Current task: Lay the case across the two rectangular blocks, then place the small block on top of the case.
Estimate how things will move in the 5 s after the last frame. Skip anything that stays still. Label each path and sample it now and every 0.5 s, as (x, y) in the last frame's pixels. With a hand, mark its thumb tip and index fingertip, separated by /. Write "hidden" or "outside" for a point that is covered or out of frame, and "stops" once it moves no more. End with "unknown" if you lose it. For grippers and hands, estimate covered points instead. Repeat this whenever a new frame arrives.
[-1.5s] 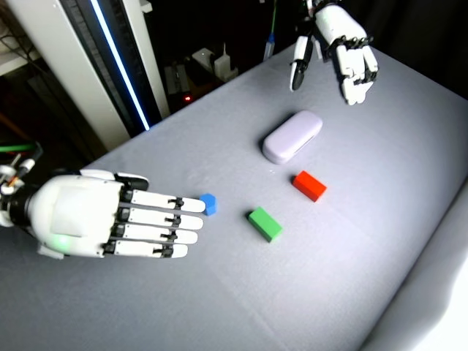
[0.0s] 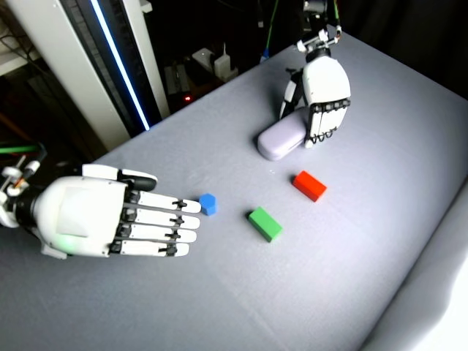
lavender glasses case: (287, 133) (286, 153) (286, 172) (286, 188) (289, 191) (291, 193) (292, 195) (296, 197) stops
left robot hand: (156, 182)/(200, 207) (157, 183)/(200, 207) (158, 185)/(201, 207) (159, 186)/(201, 208) (159, 187)/(202, 207) (159, 188)/(202, 207) (159, 188)/(202, 207) (159, 189)/(201, 207) (159, 185)/(202, 204) (162, 182)/(206, 201) (169, 183)/(212, 199)
right robot hand: (282, 121)/(309, 146) (281, 139)/(311, 166) (281, 156)/(314, 187) (281, 170)/(317, 204) (284, 172)/(320, 207) (286, 173)/(322, 209) (284, 174)/(324, 213) (278, 167)/(332, 211) (274, 139)/(328, 165) (282, 107)/(348, 102) (277, 93)/(342, 82)

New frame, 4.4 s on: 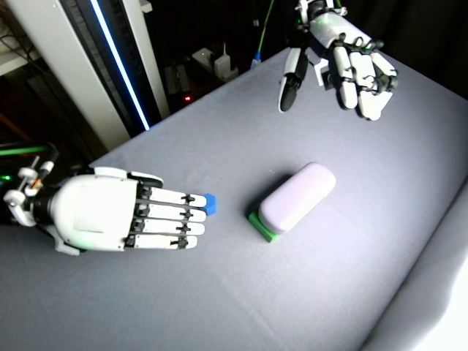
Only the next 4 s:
left robot hand: (162, 183)/(205, 201) (163, 180)/(207, 200) (195, 196)/(230, 197) (199, 200)/(225, 199) (202, 204)/(220, 200) (234, 196)/(250, 190) (271, 186)/(290, 178) (292, 192)/(309, 185) (290, 196)/(306, 189)
right robot hand: (283, 110)/(350, 107) (276, 94)/(342, 82) (282, 86)/(342, 80) (281, 85)/(343, 80) (280, 84)/(343, 80) (279, 84)/(342, 81) (278, 85)/(340, 82) (276, 87)/(337, 86) (275, 88)/(336, 89)

